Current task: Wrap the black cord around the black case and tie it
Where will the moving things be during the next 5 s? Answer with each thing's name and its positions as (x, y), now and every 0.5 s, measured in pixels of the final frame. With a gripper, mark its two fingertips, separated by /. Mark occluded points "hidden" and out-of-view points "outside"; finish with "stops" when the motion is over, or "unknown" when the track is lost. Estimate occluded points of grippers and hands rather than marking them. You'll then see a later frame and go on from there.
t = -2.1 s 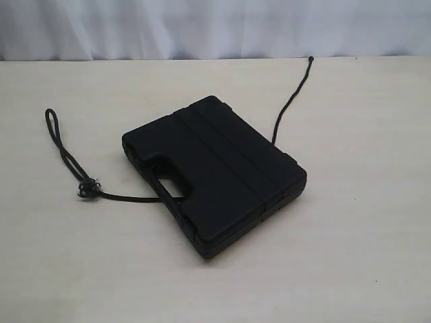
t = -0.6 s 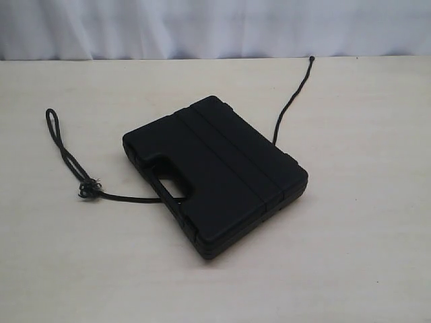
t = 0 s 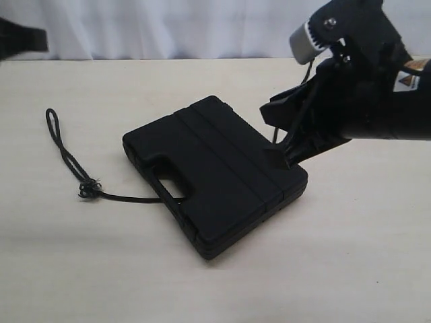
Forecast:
black plastic case: (215, 175) (215, 175) (215, 175) (217, 175) (218, 174) (219, 175) (212, 187) (197, 176) (193, 172) stops
black cord: (167, 159) (167, 159) (167, 159) (167, 159) (167, 159) (167, 159) (175, 167) (176, 171) stops
robot's left gripper: (16, 40)/(16, 40) (94, 155)/(124, 158) (133, 176)/(162, 170) (150, 188)/(179, 182) (151, 190)/(179, 184) (154, 190)/(177, 185) (153, 184)/(164, 181) (134, 152)/(147, 149) stops
robot's right gripper: (264, 113)/(272, 106) (272, 128)/(286, 118) (274, 130)/(288, 120) (273, 128)/(287, 117) (275, 131)/(288, 120) (278, 139)/(291, 128) (278, 150)/(291, 139) (201, 252)/(230, 182) (157, 266)/(176, 196) (206, 191)/(231, 132) (182, 248)/(206, 183)

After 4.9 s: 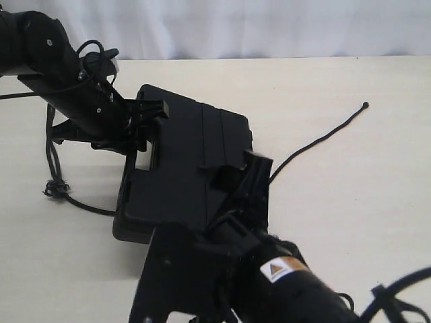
black plastic case: (192, 172) (194, 172) (201, 173) (206, 172) (211, 170) (217, 167) (222, 164) (219, 162) (219, 160) stops
black cord: (176, 171) (176, 171) (177, 171) (178, 170) (178, 170) (178, 170) (178, 170) (178, 170) (178, 170) (178, 170) (186, 170)
robot's left gripper: (133, 150)/(146, 147) (136, 152)/(149, 148) (144, 154)/(157, 149) (146, 152)/(160, 148) (151, 146)/(165, 143) (144, 111)/(178, 112) (60, 65)/(100, 81) (42, 117)/(83, 132) (13, 174)/(56, 177) (60, 177)/(96, 173) (77, 164)/(81, 164)
robot's right gripper: (185, 238)/(208, 170) (161, 256)/(184, 201) (162, 245)/(185, 198) (177, 221)/(200, 185) (179, 219)/(202, 183) (181, 219)/(205, 184) (198, 206)/(233, 174) (219, 213)/(258, 183) (222, 218)/(260, 189) (222, 218)/(260, 190) (219, 214)/(259, 189)

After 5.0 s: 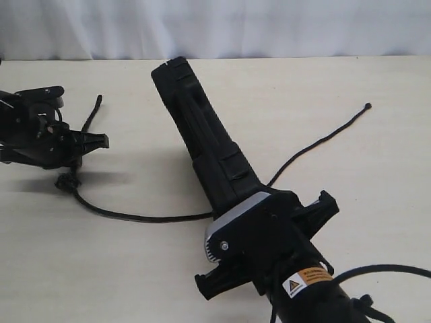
black plastic case: (219, 157) (224, 134) (226, 124) (226, 124) (226, 124) (222, 125) (212, 134) (211, 137) stops
black cord: (186, 170) (189, 147) (192, 137) (199, 138) (208, 137) (224, 133) (234, 135) stops
robot's left gripper: (77, 164)/(81, 164) (84, 121)/(86, 122) (91, 112)/(93, 113) (112, 135)/(113, 137) (109, 104)/(110, 106) (164, 110)/(164, 112) (166, 101)/(167, 103) (165, 106)/(166, 108) stops
robot's right gripper: (219, 214)/(259, 189) (229, 168)/(264, 154) (225, 164)/(260, 151) (225, 164)/(260, 151) (225, 164)/(260, 151) (225, 164)/(260, 151) (223, 184)/(255, 159) (219, 208)/(268, 180) (217, 217)/(268, 184) (231, 112)/(291, 93) (256, 63)/(290, 71)

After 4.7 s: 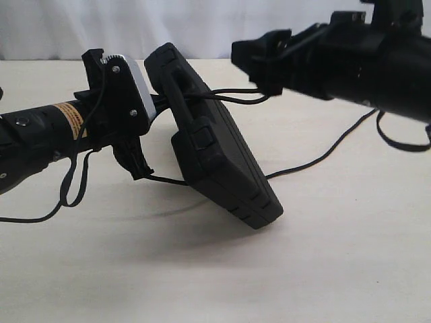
black plastic case: (211, 138) (211, 138) (211, 138) (211, 138) (207, 142) (189, 169) (178, 186) stops
black cord: (235, 136) (235, 136) (234, 136) (234, 137) (231, 134) (227, 142) (226, 147) (226, 147) (226, 147) (226, 151) (228, 156)
robot's left gripper: (165, 105)/(166, 107) (165, 105)/(166, 107) (165, 104)/(166, 106) (165, 104)/(166, 106) (157, 85)/(171, 117) (134, 77)/(154, 111) (145, 133)/(154, 151) (163, 141)/(170, 158) (168, 138)/(179, 170) (160, 146)/(170, 164) (165, 144)/(170, 151)
robot's right gripper: (238, 49)/(287, 48) (260, 94)/(294, 101) (237, 86)/(263, 100) (246, 96)/(249, 98) (249, 85)/(251, 87) (251, 76)/(253, 78) (249, 78)/(251, 79) (249, 78)/(251, 79) (248, 78)/(251, 79) (247, 79)/(249, 80) (267, 52)/(294, 67)

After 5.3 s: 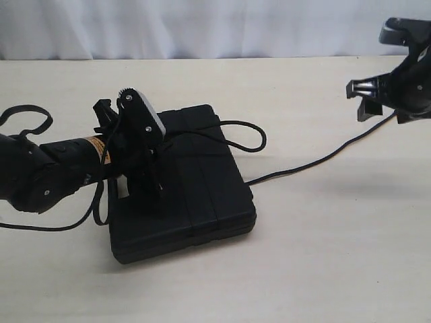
black plastic case: (179, 184) (181, 181) (184, 178) stops
black cord: (228, 159) (230, 157) (228, 147) (224, 143) (216, 139) (204, 132) (198, 128) (198, 127) (196, 125) stops
robot's left gripper: (166, 140)/(171, 147) (168, 135)/(173, 142) (169, 124)/(175, 129) (165, 120)/(171, 124) (159, 117)/(165, 120) (135, 115)/(140, 116) (141, 116)/(146, 117) (141, 116)/(147, 117) (141, 116)/(147, 117) (147, 116)/(152, 118) (142, 115)/(147, 116)
robot's right gripper: (357, 117)/(396, 121) (346, 128)/(381, 133) (345, 131)/(376, 141) (354, 121)/(357, 121) (328, 117)/(331, 116) (243, 131)/(246, 129) (229, 121)/(232, 119) (230, 125)/(233, 123) (219, 109)/(222, 108) (217, 113)/(220, 112) (216, 108)/(219, 107)

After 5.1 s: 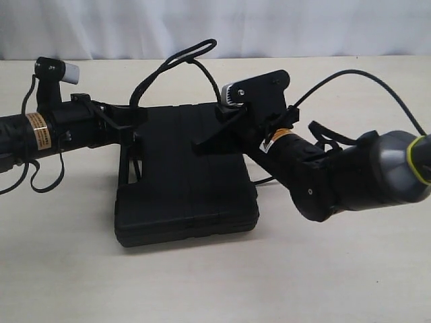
black cord: (194, 123) (194, 121) (194, 120) (195, 120) (194, 119) (193, 119) (193, 119) (193, 119) (198, 125) (205, 133) (206, 134)
robot's left gripper: (142, 115)/(147, 116) (147, 117)/(152, 119) (150, 122)/(155, 123) (145, 117)/(165, 129) (133, 71)/(157, 80) (163, 35)/(183, 27) (181, 55)/(198, 42) (192, 50)/(201, 45) (197, 48)/(198, 48) (203, 39)/(203, 38) (203, 48)/(204, 48)
robot's right gripper: (219, 109)/(223, 109) (214, 100)/(217, 100) (199, 86)/(202, 85) (203, 79)/(206, 78) (202, 82)/(205, 81) (202, 83)/(205, 82) (202, 84)/(205, 83) (202, 84)/(205, 83) (192, 103)/(225, 90) (237, 74)/(260, 66) (208, 81)/(218, 64)

